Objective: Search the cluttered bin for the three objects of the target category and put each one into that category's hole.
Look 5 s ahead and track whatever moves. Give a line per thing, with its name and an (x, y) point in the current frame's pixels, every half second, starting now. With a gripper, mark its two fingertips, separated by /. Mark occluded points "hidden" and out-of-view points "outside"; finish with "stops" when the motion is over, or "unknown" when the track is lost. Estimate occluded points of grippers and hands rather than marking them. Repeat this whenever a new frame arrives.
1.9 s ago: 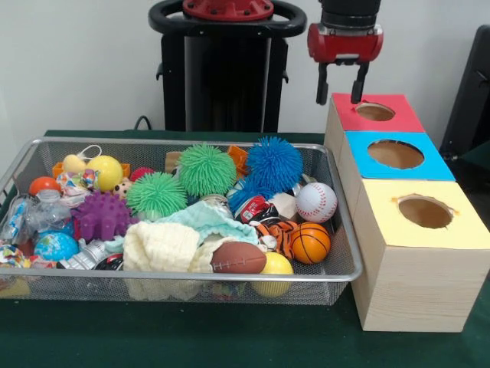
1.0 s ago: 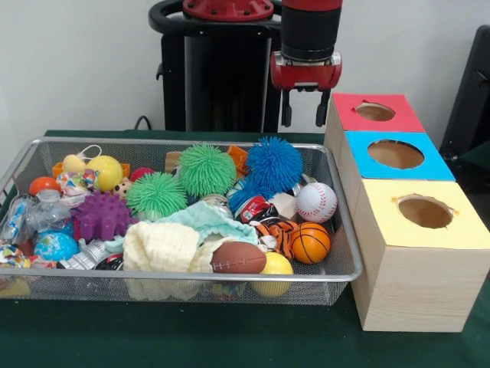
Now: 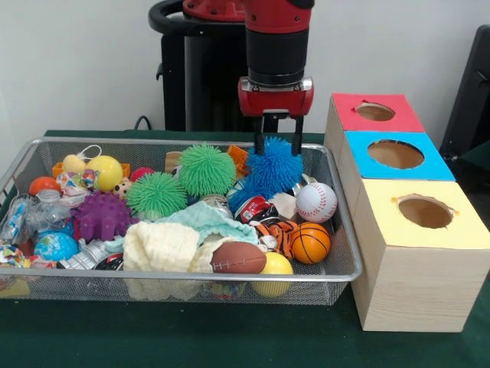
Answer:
yellow ball: (104, 173) (104, 173) (104, 173) (104, 173) (104, 173) (104, 173) (104, 173) (101, 174) (98, 175) (98, 179) (104, 184)
gripper: (286, 155)/(260, 156) (252, 153)/(225, 153) (202, 165)/(174, 163) (165, 173)/(136, 171) (130, 165)/(102, 163) (97, 158)/(70, 156) (93, 163)/(67, 161) (86, 165)/(60, 164) (77, 166)/(51, 164) (71, 170)/(45, 169) (82, 173)/(57, 172)

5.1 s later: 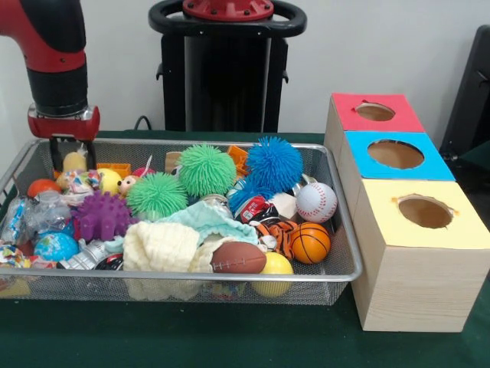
small yellow plush toy: (72, 169) (76, 172) (77, 173) (82, 169) (96, 144) (117, 113) (167, 115) (243, 107) (302, 74) (350, 46) (379, 39)
yellow ball: (105, 185) (105, 185) (105, 185) (108, 182) (116, 170) (106, 168) (95, 170) stops
gripper: (84, 173)/(60, 172) (86, 174)/(69, 174) (80, 174)/(77, 174) (84, 173)/(82, 173) (97, 139)/(95, 139) (114, 106)/(111, 106) (164, 114)/(162, 114) (245, 104)/(243, 104) (309, 63)/(307, 64) (354, 40)/(352, 40) (381, 37)/(379, 37)

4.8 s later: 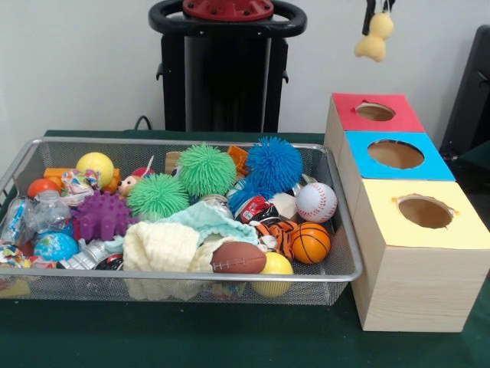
small yellow plush toy: (375, 38) (388, 41) (386, 59) (377, 76) (367, 84) (366, 86) (370, 88) (373, 89) (376, 90) (381, 91) (384, 94)
gripper: (373, 36)/(371, 36) (389, 42)/(387, 42) (393, 57)/(391, 57) (376, 73)/(374, 73) (361, 82)/(359, 82) (363, 85)/(360, 85) (367, 86)/(365, 86) (371, 87)/(369, 87) (375, 89)/(373, 89) (379, 90)/(377, 90) (385, 94)/(383, 94)

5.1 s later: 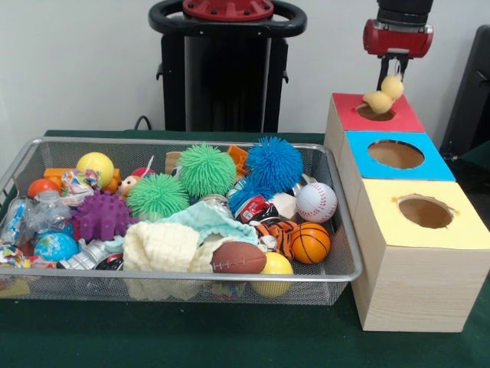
small yellow plush toy: (385, 95) (385, 102) (381, 104) hidden hidden hidden hidden hidden hidden hidden hidden
gripper: (385, 96)/(383, 96) (384, 102)/(382, 102) (386, 107)/(368, 105) (388, 107)/(363, 106) (389, 101)/(364, 100) (380, 98)/(354, 96) (335, 107)/(308, 102) (281, 117)/(253, 112) (243, 142)/(214, 137) (203, 177)/(174, 173) (163, 175)/(137, 172)

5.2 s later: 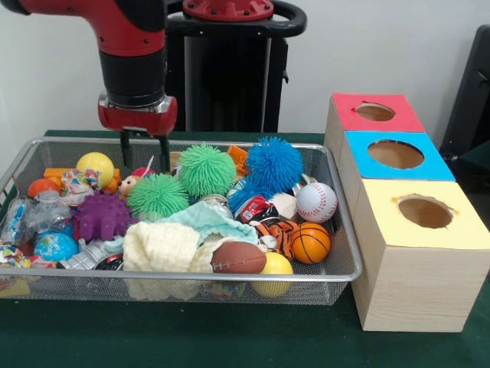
small brown plush monkey: (130, 189) (130, 189) (129, 189) (126, 189) (123, 189) (121, 190) (120, 193) (118, 195) (117, 196) (113, 197) (111, 197)
gripper: (162, 175)/(136, 172) (154, 173)/(128, 172) (163, 181)/(138, 180) (158, 181)/(132, 181) (148, 180)/(123, 180) (143, 182)/(118, 182) (140, 192)/(114, 193) (136, 199)/(110, 200) (133, 202)/(107, 203) (128, 208)/(101, 208) (120, 209)/(94, 209)

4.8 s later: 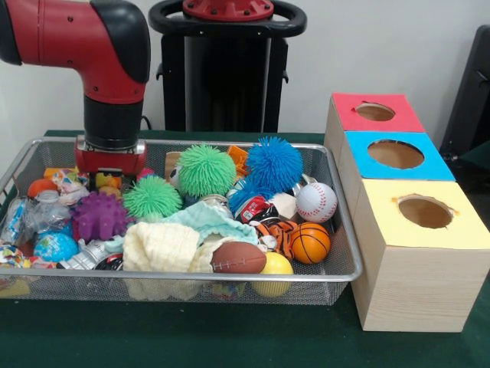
small brown plush monkey: (111, 197) (111, 197) (119, 184) (136, 149) (156, 112) (209, 90) (287, 94) (302, 130) (266, 146) (255, 139) (244, 145)
green puffer ball with eyes: (152, 200) (151, 199) (153, 197) (152, 181) (161, 152) (214, 136) (292, 137) (315, 166) (297, 172) (275, 176) (254, 190)
gripper: (120, 209)/(95, 209) (108, 210)/(102, 209) (108, 198)/(106, 198) (129, 143)/(127, 143) (144, 105)/(142, 105) (202, 83)/(199, 83) (287, 94)/(285, 94) (298, 131)/(296, 131) (264, 147)/(262, 147) (252, 140)/(249, 139) (239, 141)/(237, 140)

